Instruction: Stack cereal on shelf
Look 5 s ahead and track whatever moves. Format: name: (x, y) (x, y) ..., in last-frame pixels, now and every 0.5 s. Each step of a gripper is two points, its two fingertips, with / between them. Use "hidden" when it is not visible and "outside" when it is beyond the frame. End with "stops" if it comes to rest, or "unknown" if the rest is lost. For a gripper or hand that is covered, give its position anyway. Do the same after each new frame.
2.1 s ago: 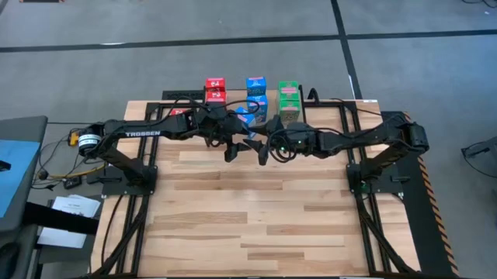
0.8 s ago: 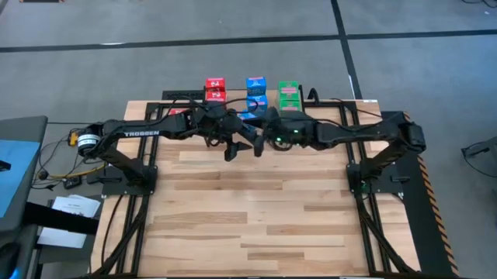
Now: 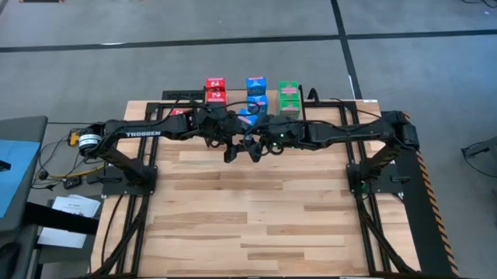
robot's left gripper: (250, 134)/(251, 148) (248, 134)/(250, 148) (247, 135)/(248, 149) (249, 135)/(250, 149) (246, 135)/(248, 149) (238, 134)/(240, 148) (241, 130)/(243, 144) (243, 128)/(246, 143) (242, 133)/(244, 147) (244, 128)/(247, 142) (246, 124)/(250, 138)
robot's right gripper: (239, 141)/(246, 131) (243, 137)/(252, 128) (244, 134)/(253, 125) (245, 134)/(254, 125) (245, 135)/(254, 126) (246, 137)/(255, 129) (248, 134)/(256, 124) (246, 125)/(254, 112) stops

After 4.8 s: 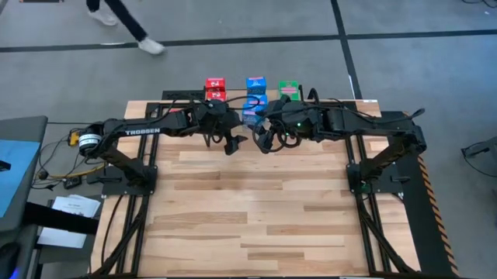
robot's left gripper: (244, 124)/(248, 138) (248, 128)/(251, 142) (246, 127)/(249, 141) (242, 124)/(245, 139) (246, 121)/(249, 136) (245, 121)/(248, 136) (233, 116)/(238, 131) (220, 113)/(225, 129) stops
robot's right gripper: (248, 125)/(256, 112) (248, 125)/(256, 113) (248, 125)/(256, 113) (248, 125)/(256, 113) (248, 125)/(256, 113) (248, 126)/(256, 113) (247, 132)/(253, 119) (252, 143)/(257, 130) stops

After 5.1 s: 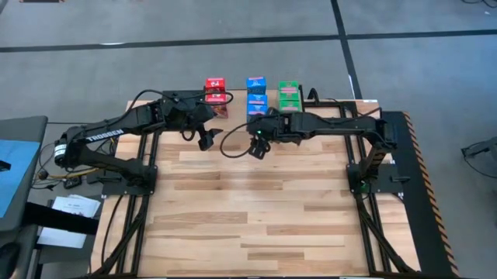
robot's right gripper: (251, 138)/(257, 126) (251, 134)/(257, 122) (250, 140)/(257, 128) (257, 142)/(263, 128) (274, 130)/(281, 116) (287, 130)/(295, 118) (293, 130)/(301, 119) (291, 121)/(300, 111) (290, 122)/(299, 112) (287, 124)/(293, 114) (284, 113)/(291, 100)

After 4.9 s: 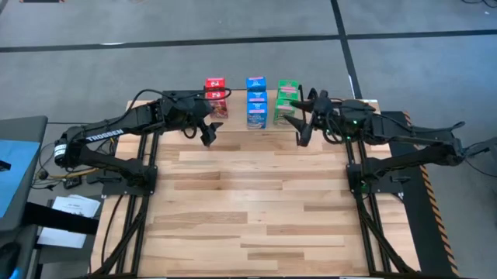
robot's right gripper: (284, 115)/(290, 103) (285, 114)/(292, 100) (282, 118)/(287, 104) (284, 114)/(290, 100) (289, 112)/(294, 98) (291, 111)/(297, 98) (290, 115)/(296, 102) (302, 104)/(311, 91) (303, 106)/(312, 94) stops

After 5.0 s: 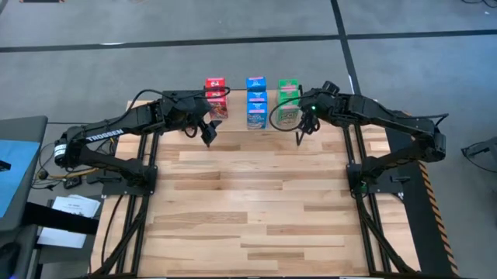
robot's left gripper: (213, 107)/(221, 120) (197, 98)/(208, 111) (181, 86)/(193, 100) (159, 66)/(175, 80) (157, 65)/(173, 79) (148, 61)/(166, 72) (150, 74)/(167, 83) (178, 101)/(185, 116) (173, 114)/(177, 129) (170, 117)/(174, 132) (174, 112)/(179, 126)

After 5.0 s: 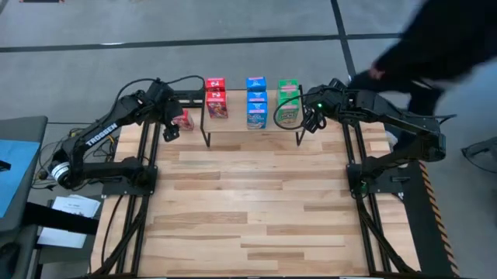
red cereal box: (182, 120) (182, 120) (182, 120) (182, 120) (182, 120) (179, 120) (176, 112) (172, 101) (176, 97) (191, 105) (206, 113)
robot's left gripper: (174, 112)/(179, 126) (174, 110)/(179, 123) (175, 108)/(180, 121) (178, 110)/(182, 122) (178, 111)/(182, 122) (177, 113)/(181, 122) (176, 106)/(180, 114) (168, 91)/(173, 100) (169, 86)/(174, 96) (187, 97)/(190, 108) (206, 104)/(208, 115)

